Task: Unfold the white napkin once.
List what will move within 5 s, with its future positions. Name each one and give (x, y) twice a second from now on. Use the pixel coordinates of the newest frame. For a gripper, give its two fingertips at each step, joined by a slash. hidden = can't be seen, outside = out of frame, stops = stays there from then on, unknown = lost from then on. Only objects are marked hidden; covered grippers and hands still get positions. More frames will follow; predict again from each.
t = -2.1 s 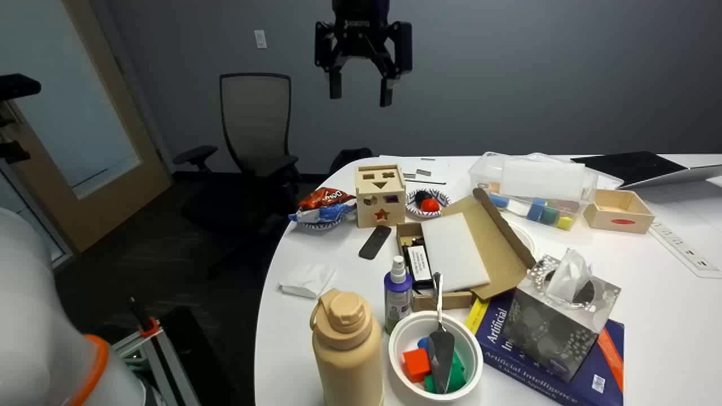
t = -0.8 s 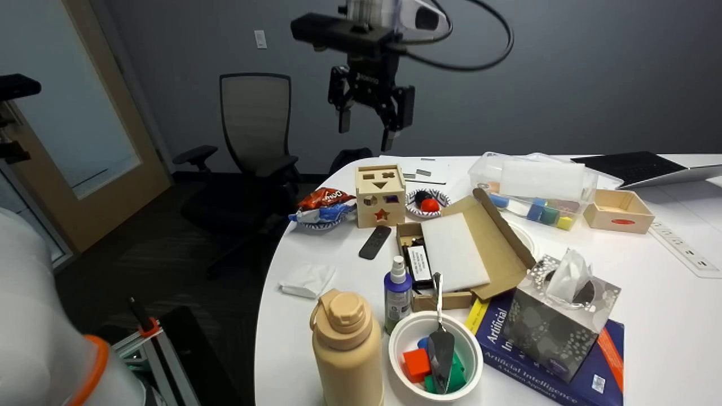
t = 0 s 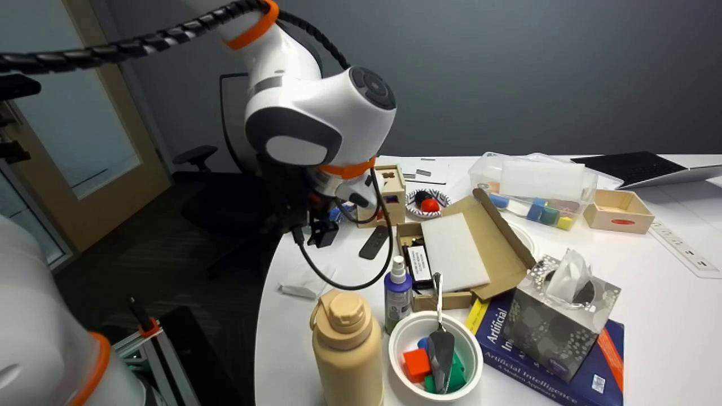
beige water bottle: (349, 355) (333, 361) (327, 364) (338, 356) stops
gripper: (311, 242)/(297, 207) (308, 256)/(305, 220) (309, 265)/(310, 229) (324, 251)/(322, 217) (321, 253)/(319, 219) (305, 255)/(306, 221) (293, 266)/(300, 233) (285, 272)/(295, 238) (281, 287)/(296, 253) (285, 290)/(299, 255) (288, 287)/(300, 252)

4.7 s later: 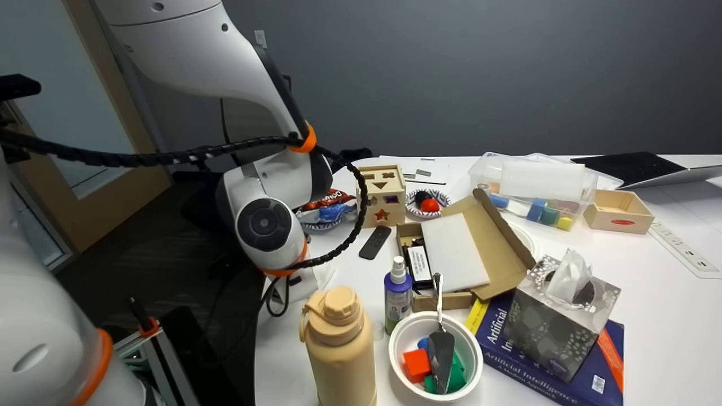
white napkin: (308, 281) (308, 281) (308, 281) (308, 281) (310, 279) (312, 278) (314, 277) (316, 276) (318, 275) stops
gripper: (286, 290)/(300, 255) (290, 284)/(301, 250) (294, 281)/(304, 246) (293, 282)/(304, 247) (293, 279)/(303, 244) (295, 275)/(304, 241) (292, 277)/(299, 247) (294, 268)/(296, 258) (295, 264)/(295, 264) (299, 258)/(299, 258) (305, 258)/(305, 257)

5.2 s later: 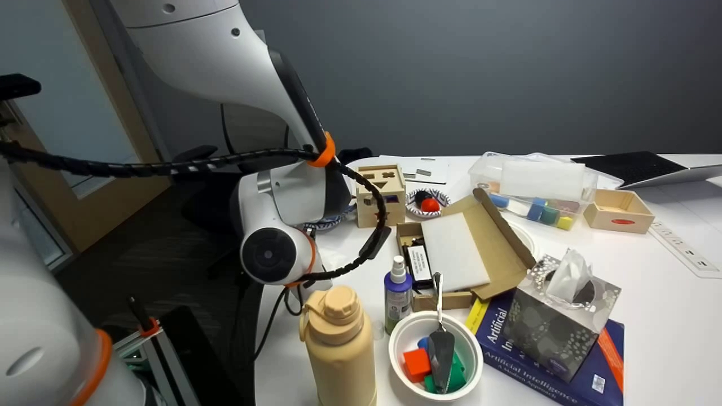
white napkin: (324, 272) (329, 268) (332, 267) (334, 267) (336, 267) (338, 264) stops
gripper: (307, 255)/(307, 255) (315, 243)/(315, 243) (341, 241)/(341, 240) (354, 244)/(354, 243) (354, 246)/(354, 246) (342, 238)/(342, 238) (330, 223)/(330, 223) (333, 219)/(333, 219) (342, 225)/(342, 224) (346, 228)/(346, 227) (347, 231)/(348, 230)

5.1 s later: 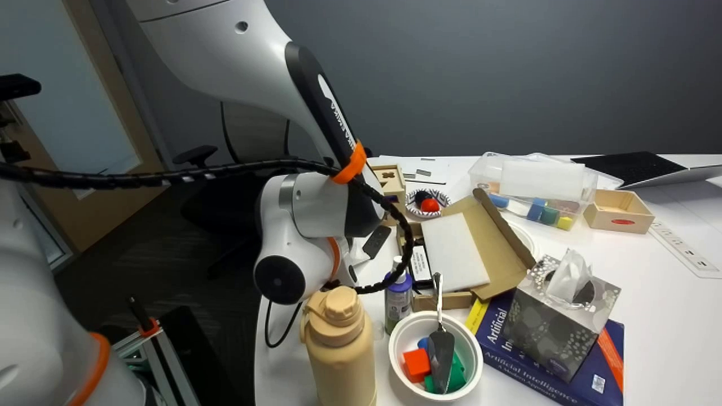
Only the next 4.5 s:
white napkin: (342, 262) (344, 263) (347, 264) (350, 263) (353, 262) (358, 262) (362, 264) (367, 264) stops
gripper: (348, 230)/(348, 230) (358, 227)/(358, 227) (357, 225)/(357, 225) (361, 224)/(361, 224) (373, 232)/(373, 232) (378, 243)/(378, 243) (371, 247)/(371, 246) (369, 254)/(376, 243) (354, 258)/(371, 230) (332, 253)/(350, 221)

